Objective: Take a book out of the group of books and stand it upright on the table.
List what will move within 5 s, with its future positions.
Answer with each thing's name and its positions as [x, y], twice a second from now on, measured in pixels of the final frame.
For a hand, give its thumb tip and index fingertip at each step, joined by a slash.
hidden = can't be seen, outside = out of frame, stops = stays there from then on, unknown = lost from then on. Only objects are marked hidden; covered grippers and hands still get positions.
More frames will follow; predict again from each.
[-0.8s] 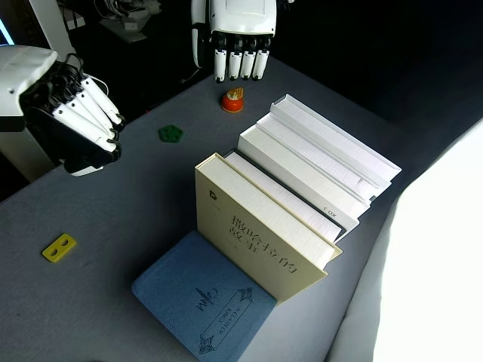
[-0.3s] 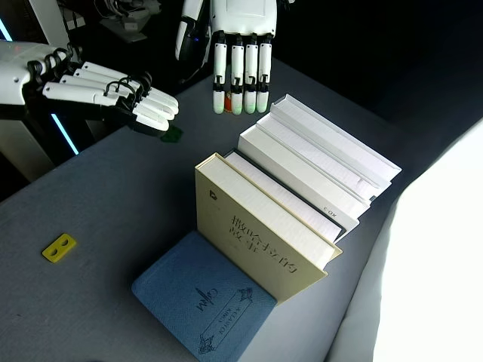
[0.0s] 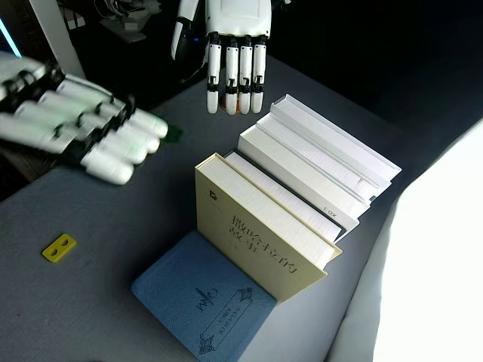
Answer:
black hardcover book: [270, 219] [270, 219] [270, 219] [270, 219] [270, 219] [264, 213] [247, 198] [228, 185] [213, 178] [206, 178] [209, 190]
beige book with Chinese title: [260, 230] [260, 230] [260, 230] [260, 230] [260, 230] [260, 230] [259, 231] [258, 231] [258, 232] [256, 233] [251, 235]
left robot hand: [106, 106]/[165, 128] [143, 99]/[198, 126] [180, 93]/[231, 123] [202, 101]/[251, 137] [201, 108]/[250, 145] [186, 107]/[232, 138] [152, 101]/[206, 124] [124, 95]/[181, 115] [109, 104]/[167, 121] [103, 123]/[159, 138] [105, 145]/[156, 163]

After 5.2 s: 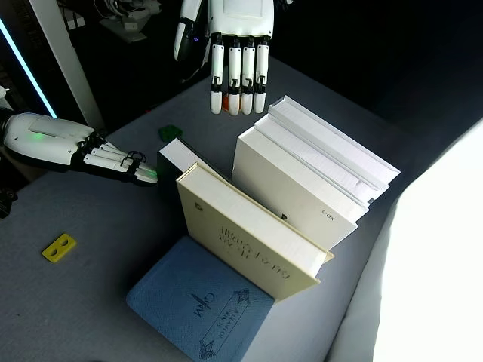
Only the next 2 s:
left robot hand: [106, 152]/[154, 173] [100, 140]/[149, 160] [85, 145]/[124, 161] [69, 151]/[98, 162] [60, 155]/[83, 163]
right robot hand: [177, 60]/[216, 112] [179, 60]/[217, 112] [185, 62]/[221, 101] [192, 64]/[225, 90] [195, 65]/[227, 83]

